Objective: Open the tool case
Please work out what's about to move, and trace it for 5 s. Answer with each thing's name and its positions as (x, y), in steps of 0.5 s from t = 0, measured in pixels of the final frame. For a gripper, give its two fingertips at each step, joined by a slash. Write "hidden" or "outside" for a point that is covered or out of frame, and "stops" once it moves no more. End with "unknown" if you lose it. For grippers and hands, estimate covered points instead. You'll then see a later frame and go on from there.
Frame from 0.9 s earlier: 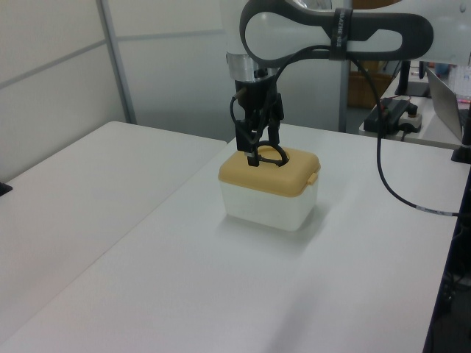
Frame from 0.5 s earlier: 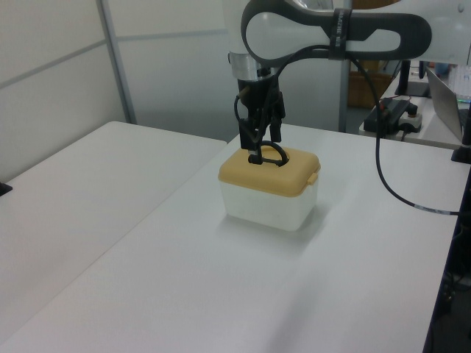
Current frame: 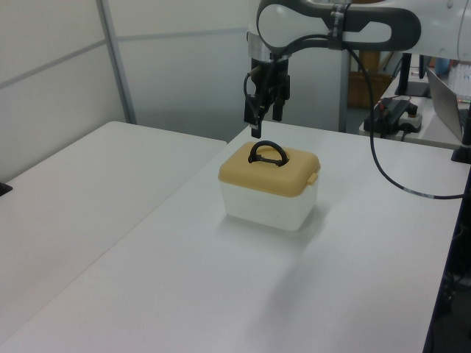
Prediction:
yellow lid with black handle: (269, 168) (269, 168) (269, 168) (269, 168) (269, 168) (269, 168) (269, 168) (270, 168) (270, 168) (271, 163) (246, 174)
gripper: (277, 121)/(257, 137) (270, 129)/(254, 145) (273, 130)/(256, 144) (283, 123)/(270, 139) (271, 134)/(259, 150) (273, 138)/(259, 153) (271, 149)/(263, 157) (269, 151)/(265, 154) (268, 152)/(267, 153) (269, 146)/(267, 147) (247, 154)/(245, 155)

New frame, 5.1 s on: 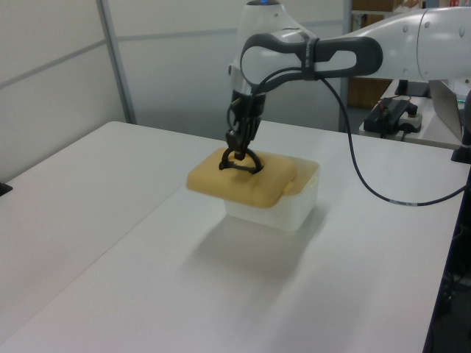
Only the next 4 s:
yellow lid with black handle: (241, 176) (232, 205) (228, 235) (226, 250) (225, 256) stops
gripper: (241, 158)/(239, 160) (228, 187)/(226, 189) (225, 219)/(224, 221) (223, 234)/(221, 236) (224, 232)/(219, 238) (231, 190)/(216, 207) (259, 151)/(240, 171) (278, 126)/(256, 143) (284, 123)/(262, 140)

